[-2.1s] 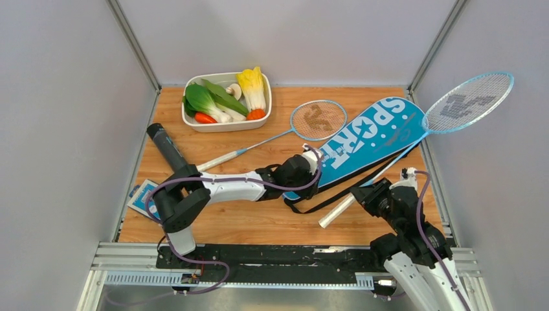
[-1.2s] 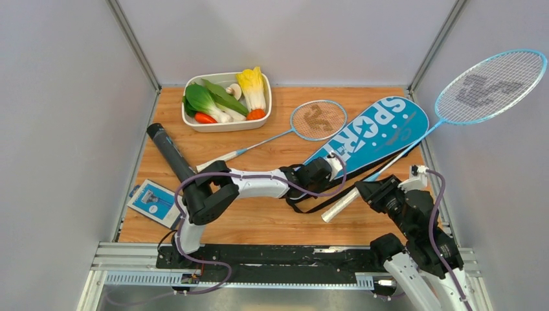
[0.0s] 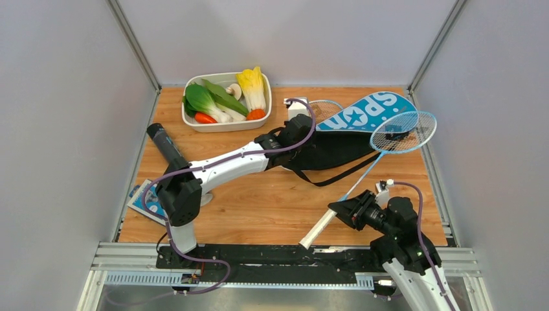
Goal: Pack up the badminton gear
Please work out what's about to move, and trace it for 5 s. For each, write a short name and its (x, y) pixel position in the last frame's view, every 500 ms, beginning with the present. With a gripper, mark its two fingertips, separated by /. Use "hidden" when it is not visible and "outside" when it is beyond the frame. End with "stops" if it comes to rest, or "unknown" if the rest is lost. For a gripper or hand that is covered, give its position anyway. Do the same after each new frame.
blue badminton racket: (377, 160) (373, 163) (375, 162) (381, 162) (365, 173) (355, 168) (348, 159) (348, 148) (349, 146) (357, 142) (359, 141)
blue SPORT racket bag: (356, 134) (356, 133) (357, 130) (357, 128) (354, 128) (349, 134) (346, 137) (340, 134) (341, 137) (349, 143) (351, 143)
robot's left gripper: (309, 135)/(309, 135) (307, 136)/(307, 136) (305, 130)/(305, 130) (306, 128)/(306, 128) (309, 128)/(309, 128) (308, 142)/(308, 142) (315, 159)/(315, 159) (315, 170)/(315, 170) (317, 177)/(317, 177) (316, 189)/(316, 189) (316, 186)/(316, 186)
robot's right gripper: (329, 206)/(330, 209) (326, 209)/(327, 213) (331, 206)/(331, 210) (338, 206)/(337, 210) (330, 211)/(330, 215) (319, 203)/(319, 207) (316, 196)/(316, 200) (316, 191)/(317, 194) (321, 187)/(323, 190) (324, 177)/(325, 180) (325, 172)/(326, 175)

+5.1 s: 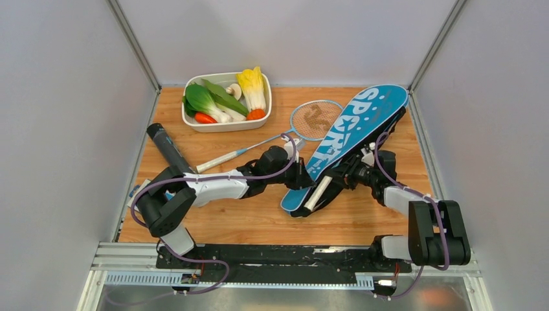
blue badminton racket: (280, 136) (280, 136) (280, 136) (280, 136) (280, 136) (280, 136) (280, 136) (280, 136) (288, 120) (305, 115) (327, 121)
robot's left gripper: (316, 184)/(316, 184) (322, 181)/(322, 181) (317, 190)/(317, 190) (311, 191)/(311, 191) (311, 191)/(311, 191) (276, 151)/(290, 158) (233, 149)/(243, 161) (231, 157)/(234, 162) (242, 163)/(242, 163) (273, 172)/(275, 173) (288, 175)/(290, 176)
robot's right gripper: (325, 171)/(327, 174) (328, 170)/(329, 173) (336, 164)/(342, 174) (343, 163)/(349, 173) (344, 173)/(346, 177) (345, 171)/(345, 172) (345, 170)/(345, 170) (344, 170)/(344, 170) (346, 168)/(346, 168) (340, 157)/(340, 157) (331, 150)/(336, 154)

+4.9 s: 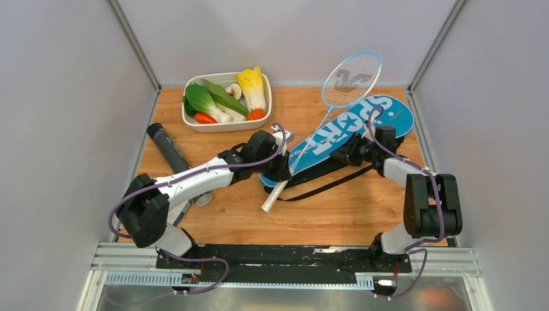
blue badminton racket: (323, 121) (342, 122) (359, 122) (359, 123) (373, 124) (383, 135) (379, 139) (366, 149) (380, 156) (377, 165) (365, 164)
blue SPORT racket bag: (348, 140) (348, 140) (348, 140) (348, 140) (348, 140) (349, 139) (350, 138) (348, 128) stops
robot's left gripper: (287, 175)/(290, 176) (298, 173)/(301, 174) (314, 175)/(317, 177) (313, 172)/(322, 179) (299, 165)/(309, 179) (291, 170)/(299, 185) (295, 173)/(295, 173) (300, 139)/(300, 139) (306, 138)/(306, 138) (308, 134)/(308, 134) (314, 151)/(314, 151)
robot's right gripper: (331, 152)/(334, 155) (327, 151)/(333, 156) (317, 156)/(323, 162) (320, 159)/(321, 160) (333, 162)/(334, 163) (342, 174)/(343, 175) (340, 179)/(341, 181) (338, 190)/(339, 192) (345, 193)/(346, 194) (342, 199)/(343, 201) (333, 194)/(333, 196)

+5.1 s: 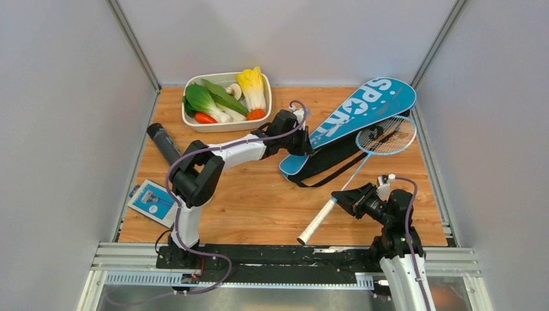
blue badminton racket: (364, 164) (360, 164) (365, 153) (370, 140) (342, 136) (366, 144) (362, 160) (353, 165) (349, 159) (348, 148) (345, 145)
blue SPORT racket bag: (352, 129) (347, 132) (342, 133) (337, 135) (335, 139) (336, 137) stops
robot's left gripper: (314, 153)/(314, 153) (316, 158)/(316, 158) (312, 171)/(312, 171) (312, 173)/(312, 173) (311, 178)/(311, 178) (311, 170)/(311, 170) (317, 157)/(317, 157) (320, 159)/(320, 159) (320, 168)/(320, 168) (318, 174)/(318, 174) (316, 176)/(316, 176)
robot's right gripper: (332, 194)/(332, 196) (326, 198)/(327, 199) (327, 183)/(328, 184) (335, 170)/(336, 172) (321, 174)/(322, 175) (333, 179)/(334, 181) (333, 198)/(334, 200) (326, 200)/(326, 202) (324, 195)/(324, 196) (326, 178)/(326, 179) (323, 173)/(323, 174)

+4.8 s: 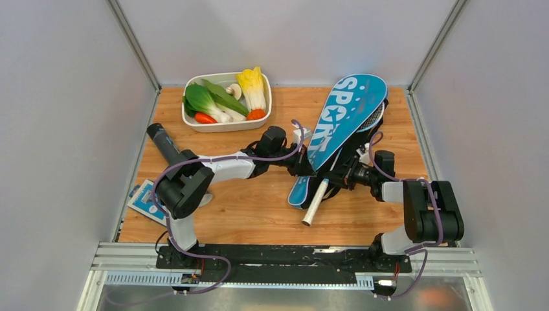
blue SPORT racket bag: (340, 135) (338, 137) (337, 138) (337, 137) (336, 139) (337, 142) (341, 149) (342, 153) (341, 155) (341, 155) (339, 148)
robot's left gripper: (317, 175)/(317, 175) (316, 179)/(316, 179) (313, 182)/(313, 182) (313, 180)/(313, 180) (312, 184)/(312, 184) (318, 189)/(318, 189) (318, 199)/(321, 202) (312, 197)/(316, 200) (308, 195)/(313, 198) (296, 176)/(303, 180) (257, 160)/(272, 164)
robot's right gripper: (324, 173)/(325, 175) (322, 176)/(322, 177) (323, 169)/(323, 171) (323, 167)/(323, 169) (325, 159)/(325, 161) (318, 161)/(318, 162) (328, 160)/(335, 172) (350, 161)/(364, 177) (355, 154)/(371, 168) (348, 160)/(361, 171) (353, 160)/(353, 160)

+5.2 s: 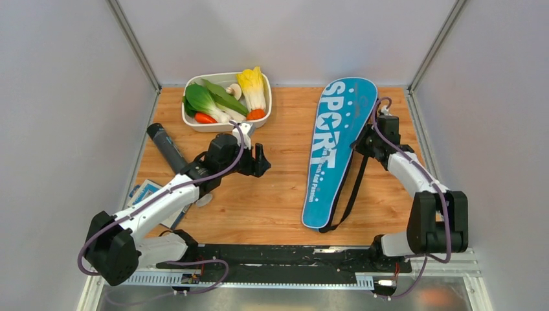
blue SPORT racket bag: (339, 144) (327, 143) (320, 144) (317, 142) (314, 135) (310, 137) stops
robot's left gripper: (256, 161)/(270, 165) (288, 183)/(299, 198) (289, 189)/(301, 204) (286, 197)/(286, 197) (271, 181)/(271, 181) (267, 177)/(267, 177) stops
robot's right gripper: (351, 146)/(352, 146) (332, 147)/(332, 147) (324, 152)/(325, 152) (321, 151)/(321, 151) (322, 133)/(335, 137) (383, 134)/(392, 140) (370, 137)/(377, 141) (360, 116)/(370, 116) (363, 114)/(368, 113) (364, 114)/(372, 112) (367, 113)/(367, 113)

